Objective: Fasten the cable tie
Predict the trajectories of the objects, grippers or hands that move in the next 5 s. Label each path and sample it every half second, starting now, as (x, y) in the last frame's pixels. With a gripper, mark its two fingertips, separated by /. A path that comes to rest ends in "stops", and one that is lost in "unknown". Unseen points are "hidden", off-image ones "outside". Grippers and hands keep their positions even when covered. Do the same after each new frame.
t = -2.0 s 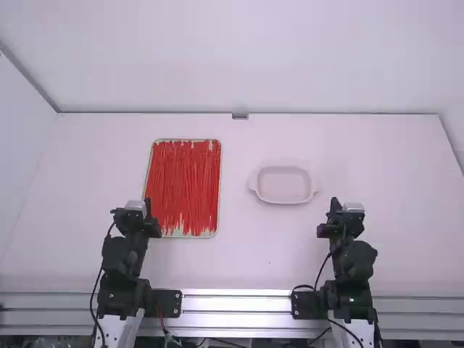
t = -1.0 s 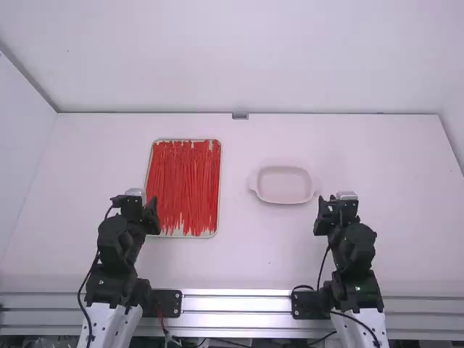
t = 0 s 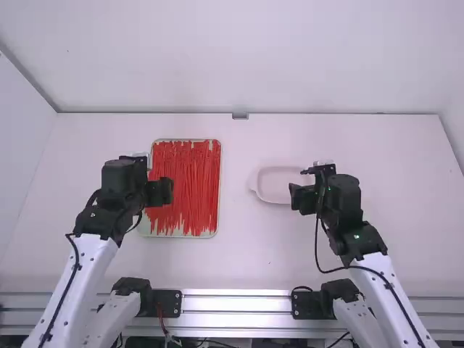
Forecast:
left gripper: (171, 181)/(130, 181) (176, 175)/(133, 174) (177, 174)/(134, 173) (177, 174)/(134, 173) (177, 170)/(135, 169) (181, 163)/(141, 162) (185, 154)/(150, 153) (189, 147)/(159, 146) (189, 148)/(162, 147) (189, 150)/(165, 149) (190, 152)/(167, 151)
right gripper: (290, 185)/(315, 178) (282, 182)/(308, 173) (281, 182)/(307, 172) (281, 182)/(307, 172) (272, 184)/(298, 171) (263, 188)/(289, 174) (255, 195)/(279, 178) (249, 201)/(272, 181) stops

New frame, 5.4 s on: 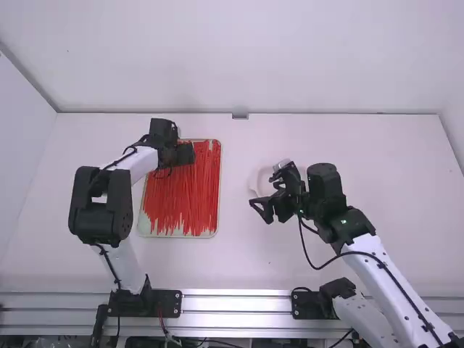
left gripper: (191, 154)/(168, 153) (190, 155)/(171, 154) (188, 156)/(174, 155) (189, 153)/(176, 152) (190, 151)/(177, 150) (189, 151)/(178, 151) stops

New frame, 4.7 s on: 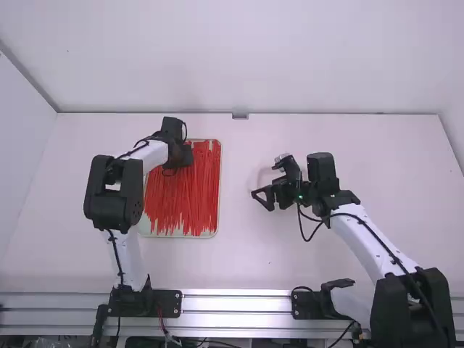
red cable tie: (182, 186) (182, 186) (182, 186) (182, 186) (182, 186) (182, 186) (182, 186) (183, 183) (182, 175) (177, 175) (178, 188)
left gripper: (186, 154)/(180, 154) (186, 154)/(180, 154) (186, 154)/(180, 154) (186, 154)/(180, 154) (186, 155)/(180, 154) (185, 155)/(181, 155) (183, 155)/(182, 155) (182, 151)/(181, 151) (176, 140)/(175, 140) (168, 138)/(167, 138) (169, 147)/(168, 146)

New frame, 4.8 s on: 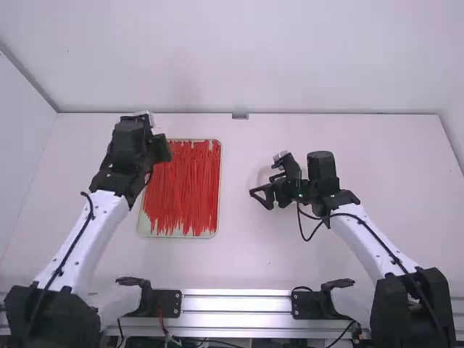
red cable tie: (175, 184) (183, 193) (192, 184) (220, 184) (229, 178) (233, 178) (236, 177) (246, 172) (255, 166) (261, 160) (254, 159)
left gripper: (165, 145)/(164, 145) (175, 149)/(174, 149) (188, 138)/(187, 137) (218, 139)/(218, 137) (228, 135)/(228, 132) (231, 133)/(230, 130) (231, 133)/(230, 130) (225, 132)/(219, 125) (219, 132)/(209, 120) (219, 134)/(210, 114) (236, 136)/(236, 113)
right gripper: (249, 191)/(270, 178) (245, 191)/(259, 175) (242, 189)/(253, 170) (232, 187)/(242, 162) (226, 165)/(245, 148) (224, 157)/(236, 147) (229, 153)/(231, 150) (238, 151)/(240, 148) (248, 149)/(249, 146) (254, 146)/(254, 143) (247, 145)/(248, 141)

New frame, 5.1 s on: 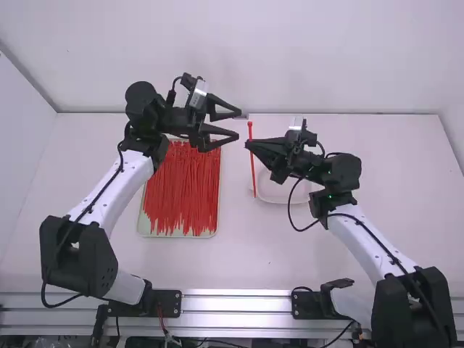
red cable tie: (252, 159) (250, 154) (250, 154) (251, 153) (251, 152) (251, 154) (236, 149) (232, 149) (229, 148) (229, 150) (229, 153)
left gripper: (239, 136)/(241, 112) (249, 136)/(254, 118) (251, 133)/(255, 119) (253, 129)/(256, 120) (255, 126)/(255, 123) (255, 123)/(255, 120) (239, 112)/(239, 109) (235, 106)/(235, 103) stops
right gripper: (245, 145)/(246, 141) (243, 143)/(244, 139) (243, 142)/(245, 138) (244, 141)/(245, 138) (245, 140)/(246, 136) (240, 152)/(254, 128) (239, 158)/(253, 125) (234, 171)/(246, 130) (237, 184)/(243, 140) (251, 188)/(254, 148) (253, 190)/(256, 157)

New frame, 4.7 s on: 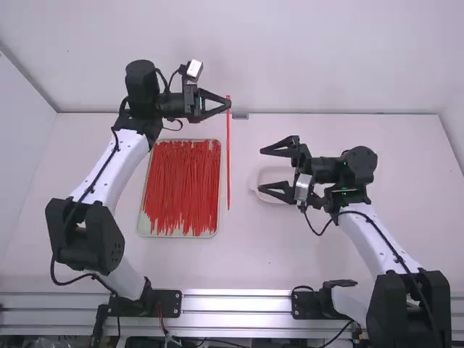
red cable tie: (228, 152) (230, 153) (232, 155) (239, 163) (243, 165) (244, 163) (245, 162) (245, 161) stops
left gripper: (231, 105)/(231, 102) (232, 107)/(232, 104) (233, 108)/(233, 105) (243, 115)/(243, 112) stops
right gripper: (257, 189)/(260, 151) (250, 191)/(253, 161) (244, 193)/(245, 171) (240, 191)/(241, 172) (240, 187)/(241, 177) (240, 185)/(241, 180) (240, 186)/(240, 182) (239, 187)/(240, 184) (239, 187)/(240, 184) (239, 188)/(239, 185) (242, 187)/(243, 185)

